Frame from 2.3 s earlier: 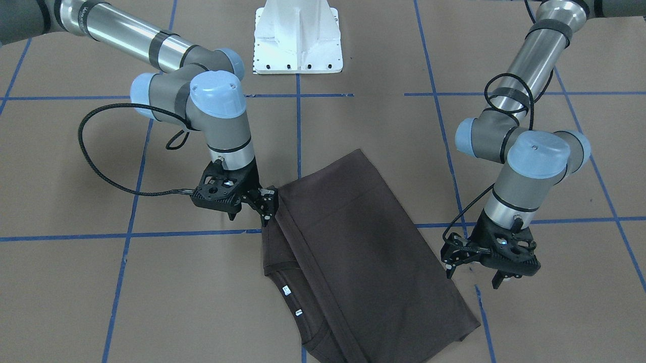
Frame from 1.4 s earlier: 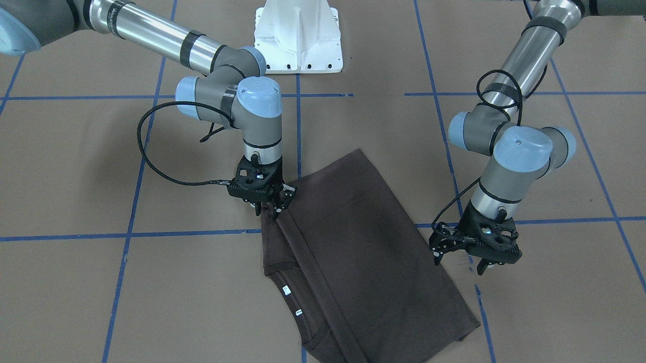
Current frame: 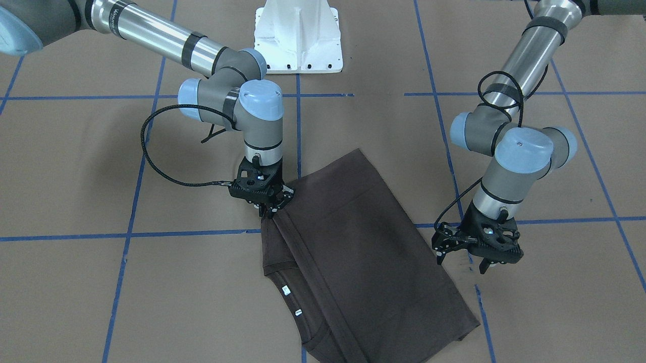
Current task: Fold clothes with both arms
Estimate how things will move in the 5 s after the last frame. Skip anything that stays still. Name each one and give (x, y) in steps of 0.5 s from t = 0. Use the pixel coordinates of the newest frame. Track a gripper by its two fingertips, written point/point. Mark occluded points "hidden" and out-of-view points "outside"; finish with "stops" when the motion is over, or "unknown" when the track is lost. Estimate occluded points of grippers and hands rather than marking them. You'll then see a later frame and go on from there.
dark brown T-shirt: (359, 267) (358, 266) (338, 242) (320, 217) (310, 200) (301, 185) stops
robot's left gripper: (479, 271)/(440, 263) (478, 272)/(439, 263) (468, 265)/(429, 255) (453, 238)/(417, 228) (452, 236)/(415, 225) stops
robot's right gripper: (271, 218)/(264, 216) (269, 215)/(267, 215) (269, 174)/(267, 174) (255, 129)/(253, 129) (254, 114)/(253, 114) (258, 112)/(242, 112) (271, 98)/(240, 103) (269, 97)/(247, 101) (257, 103)/(256, 103) (243, 105)/(243, 105) (240, 104)/(233, 104)

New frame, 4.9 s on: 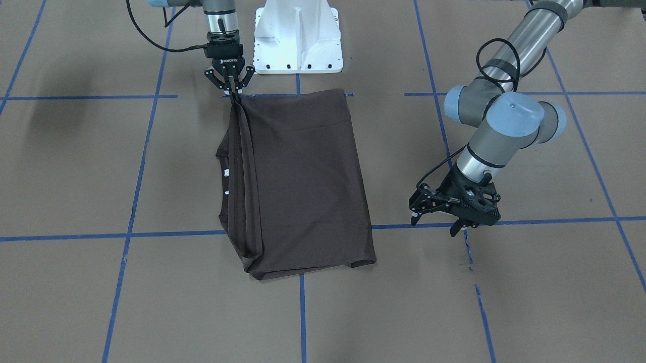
robot's left gripper: (449, 234)/(413, 224) (448, 234)/(412, 223) (445, 232)/(409, 221) (443, 231)/(408, 220) (442, 230)/(407, 220) (431, 224)/(397, 214) (383, 176)/(352, 167) (347, 111)/(330, 109) (346, 98)/(333, 99) stops
robot's right gripper: (238, 104)/(235, 105) (249, 101)/(225, 103) (251, 118)/(218, 121) (249, 124)/(217, 126) (234, 130)/(201, 132) (223, 136)/(188, 136) (232, 126)/(199, 131) (229, 120)/(199, 123) stops

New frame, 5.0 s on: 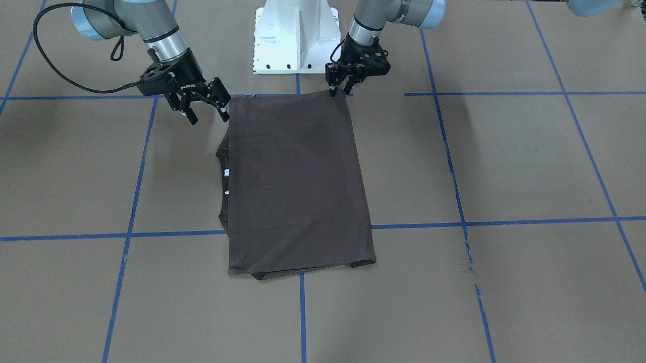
robot's right gripper: (227, 122)/(198, 125) (227, 122)/(198, 125) (227, 122)/(198, 125) (227, 123)/(198, 125) (230, 126)/(202, 125) (248, 123)/(221, 116) (252, 115)/(225, 107) (260, 110)/(235, 102) (260, 112)/(236, 104) (260, 113)/(236, 105) (254, 112)/(246, 109)

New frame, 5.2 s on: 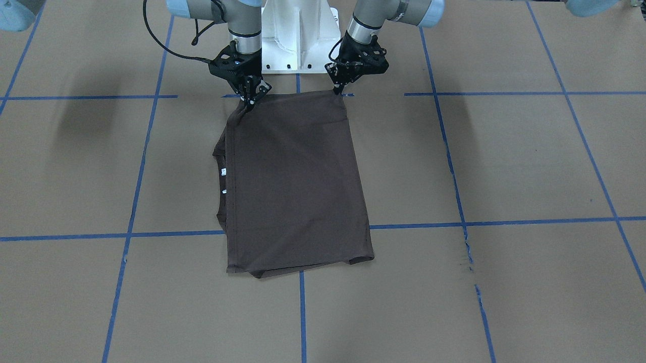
dark brown T-shirt: (294, 184) (294, 184) (295, 172) (296, 160) (298, 148) (299, 159) (301, 171) (300, 172) (300, 172) (299, 174) (298, 177)
robot's left gripper: (337, 94)/(336, 94) (336, 93)/(335, 93) (339, 57)/(338, 57) (349, 35)/(348, 35) (352, 92)/(351, 92) (365, 143)/(365, 143) (372, 171)/(371, 171) (374, 182)/(373, 182) (391, 179)/(359, 178) stops
robot's right gripper: (251, 111)/(249, 110) (252, 111)/(251, 111) (256, 88)/(254, 88) (250, 57)/(248, 56) (253, 92)/(252, 92) (267, 165)/(266, 164) (269, 192)/(268, 191) (267, 198)/(264, 197) (292, 192)/(265, 186) (303, 180)/(268, 177) (269, 219)/(232, 215)

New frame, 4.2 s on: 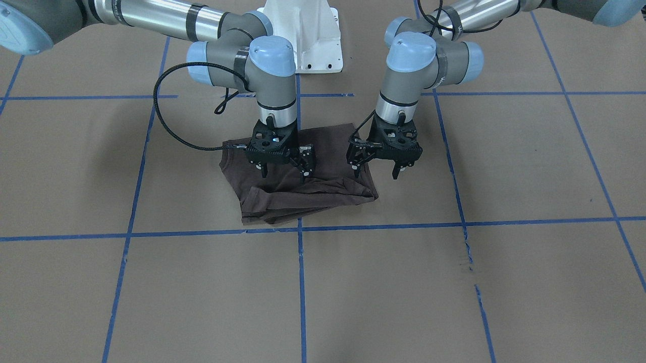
robot's left gripper: (392, 178)/(357, 176) (392, 178)/(356, 176) (391, 178)/(356, 176) (383, 178)/(348, 177) (366, 175)/(332, 173) (373, 192)/(340, 194) (411, 228)/(376, 231) (399, 235)/(363, 238) (362, 224)/(344, 228) (360, 220)/(344, 224) (366, 214)/(350, 220)
robot's right gripper: (303, 182)/(268, 177) (294, 190)/(259, 187) (248, 242)/(209, 236) (230, 264)/(189, 257) (229, 263)/(187, 257) (227, 262)/(186, 256) (228, 261)/(187, 255) stops

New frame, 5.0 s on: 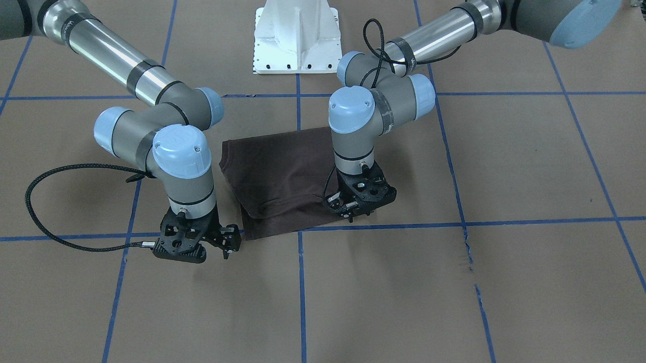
dark brown T-shirt: (298, 179) (298, 179) (299, 180) (309, 185) (317, 189) stops
robot's left gripper: (366, 214)/(350, 220) (361, 209)/(346, 215) (357, 207)/(350, 210) (366, 211)/(366, 211) (380, 217)/(378, 217) (383, 204)/(348, 208) (370, 196)/(335, 200) (379, 203)/(345, 209) (401, 219)/(366, 226) (409, 228)/(373, 232) (397, 196)/(359, 194)
robot's right gripper: (226, 257)/(186, 251) (226, 256)/(186, 250) (226, 255)/(186, 250) (228, 253)/(188, 248) (227, 252)/(188, 247) (228, 251)/(188, 246) (227, 250)/(188, 245) (227, 250)/(188, 245) (228, 250)/(188, 245) (228, 248)/(189, 244) (207, 231)/(167, 229)

